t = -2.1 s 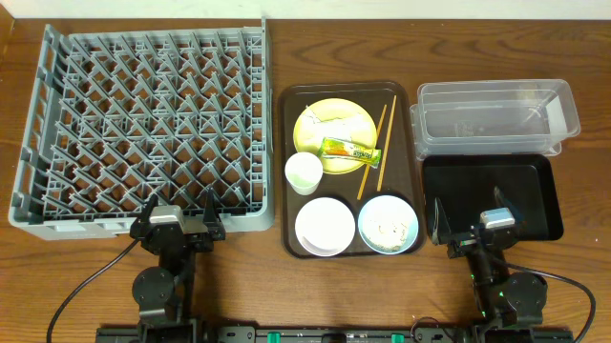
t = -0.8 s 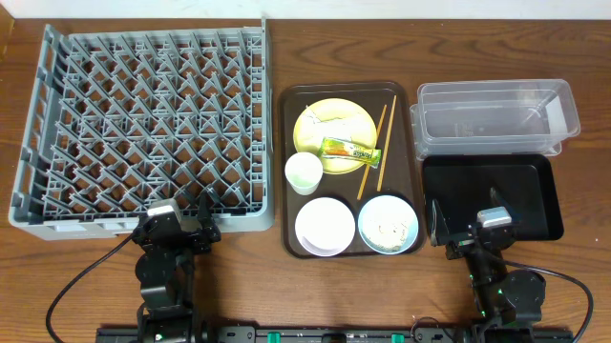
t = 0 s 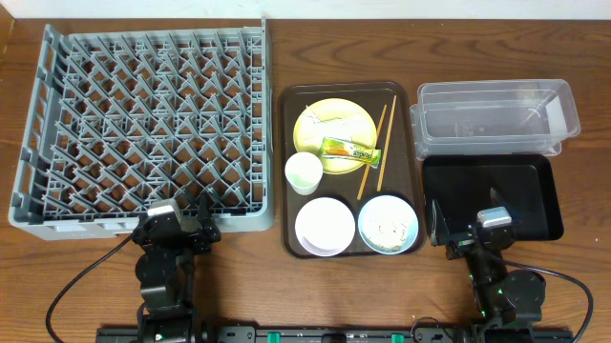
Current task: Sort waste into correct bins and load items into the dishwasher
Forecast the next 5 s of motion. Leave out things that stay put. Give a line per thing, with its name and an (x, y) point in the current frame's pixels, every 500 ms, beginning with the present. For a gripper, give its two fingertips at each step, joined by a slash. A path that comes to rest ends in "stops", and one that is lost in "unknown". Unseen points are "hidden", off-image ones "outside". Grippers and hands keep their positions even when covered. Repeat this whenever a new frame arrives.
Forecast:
green and yellow snack wrapper: (349, 152) (349, 152) (349, 152) (349, 152) (349, 152) (353, 145) (365, 118) (377, 92) (417, 96) (485, 131) hidden
robot's right gripper: (436, 200)/(489, 190) (436, 200)/(489, 190) (437, 194)/(493, 181) (427, 142)/(482, 114) (360, 106)/(394, 79) (337, 111)/(373, 106) (340, 147)/(365, 132) (351, 151)/(351, 151) (474, 70)/(474, 70) (481, 82)/(505, 118) (347, 82)/(387, 67)

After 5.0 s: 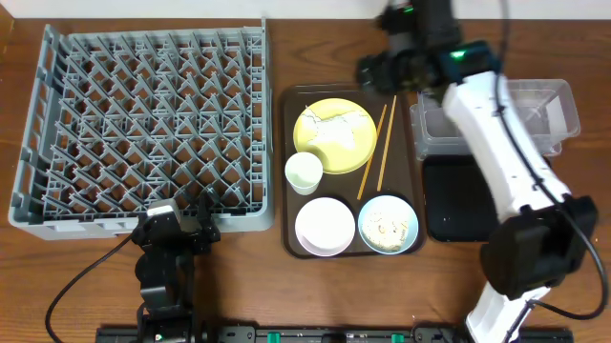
crumpled white napkin: (332, 128) (332, 128) (330, 129) (391, 118) (481, 121) (484, 131) stops
light blue bowl: (388, 224) (388, 224) (388, 224) (388, 224) (388, 224) (388, 224) (388, 224) (394, 224) (405, 223) (426, 203) (459, 181)
rice and food scraps: (388, 230) (388, 230) (388, 230) (388, 230) (388, 230) (388, 230) (388, 230) (393, 230) (403, 228) (425, 209) (460, 193)
robot's right gripper: (356, 77)/(396, 65) (319, 130)/(345, 107) (338, 136)/(338, 135) (416, 67)/(416, 67) (489, 105)/(496, 120) (430, 93)/(466, 106) (354, 197)/(382, 195) (362, 204)/(384, 203) (380, 224)/(380, 224) (374, 199)/(374, 199) (444, 180)/(444, 180)

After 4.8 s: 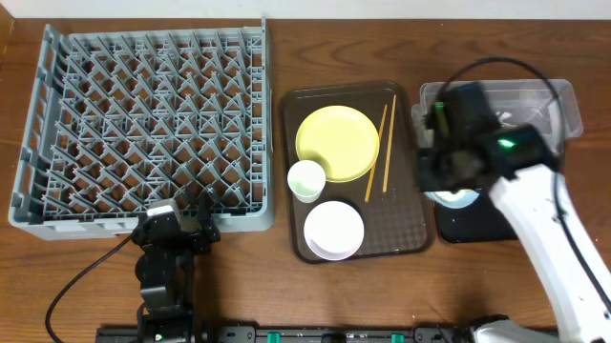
light blue bowl: (453, 178) (470, 186) (496, 174) (498, 173) (498, 175) (467, 185) (414, 199) (404, 216) (401, 221) stops
rice and food scraps: (452, 185) (474, 205) (491, 204) stops
robot's right gripper: (426, 175)/(426, 175) (457, 182)/(457, 182) (493, 173)/(493, 173) (505, 166)/(505, 166) (514, 168)/(514, 168) (506, 167)/(506, 167) (379, 189)/(379, 189) (378, 224)/(378, 224) (351, 184)/(373, 179) (320, 156)/(344, 153) (312, 170)/(329, 167)

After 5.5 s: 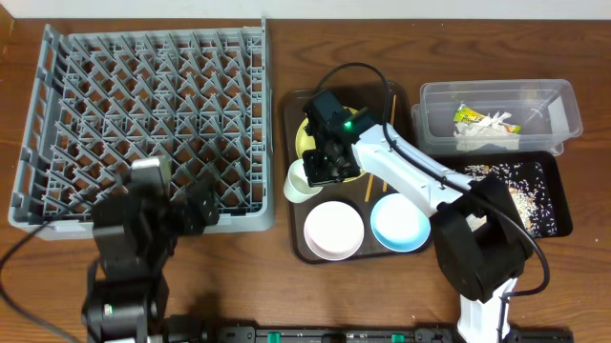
white cup: (303, 181) (326, 121) (279, 144) (266, 151) (268, 151) (260, 140) (239, 141) (229, 164) (230, 184) (230, 192) (241, 194)
robot's left gripper: (163, 187)/(209, 179) (231, 179)/(258, 169) (245, 194)/(256, 163) (265, 170)/(269, 148) (264, 163)/(263, 145) (260, 156)/(260, 142) (223, 137)/(227, 120) (197, 176)/(226, 161) (216, 195)/(246, 185) (213, 201)/(245, 191) (213, 197)/(251, 185)
robot's right gripper: (317, 178)/(317, 178) (355, 109)/(355, 109) (279, 144)/(279, 144) (264, 149)/(264, 149) (266, 151)/(266, 151) (266, 151)/(266, 150) (325, 124)/(338, 127) (346, 125)/(375, 119) (349, 126)/(378, 120) stops

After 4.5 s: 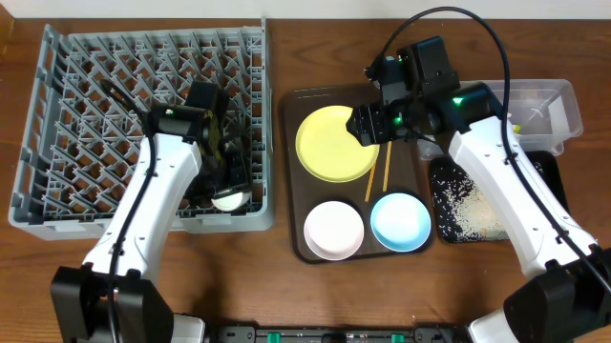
pale pink bowl: (333, 231) (333, 231) (333, 231) (333, 231) (338, 236) (273, 127) (190, 59) (196, 70) (204, 68) (205, 57) (200, 50)
robot's left gripper: (213, 201)/(245, 191) (213, 197)/(251, 185) (283, 191)/(320, 198) (303, 221)/(324, 235) (311, 225)/(313, 226) (227, 114)/(229, 115) (172, 58)/(173, 58) (187, 66)/(188, 66) (188, 64)/(189, 65) (202, 49)/(203, 49) (183, 47)/(185, 47)
robot's right gripper: (349, 126)/(378, 119) (350, 129)/(379, 122) (375, 111)/(406, 108) (388, 112)/(420, 110) (388, 112)/(420, 110) (388, 112)/(420, 109) (388, 108)/(420, 105) stops

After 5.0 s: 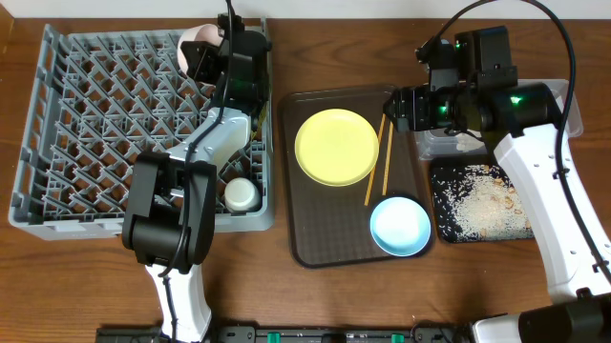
pale pink bowl: (200, 50) (205, 48) (221, 52) (239, 81) (243, 87) stops
robot's left gripper: (183, 47)/(185, 47) (189, 46)/(190, 47) (205, 55)/(207, 56) (225, 64)/(247, 72) (257, 100)/(289, 110) (349, 214)/(387, 223) (356, 226)/(380, 229) (364, 234)/(369, 234) (328, 188)/(330, 188) (150, 118)/(151, 118) (189, 111)/(190, 111)
robot's right gripper: (386, 107)/(421, 104) (385, 108)/(423, 105) (385, 108)/(423, 105) (385, 112)/(423, 109) (416, 83)/(463, 82) (484, 77)/(537, 92) stops

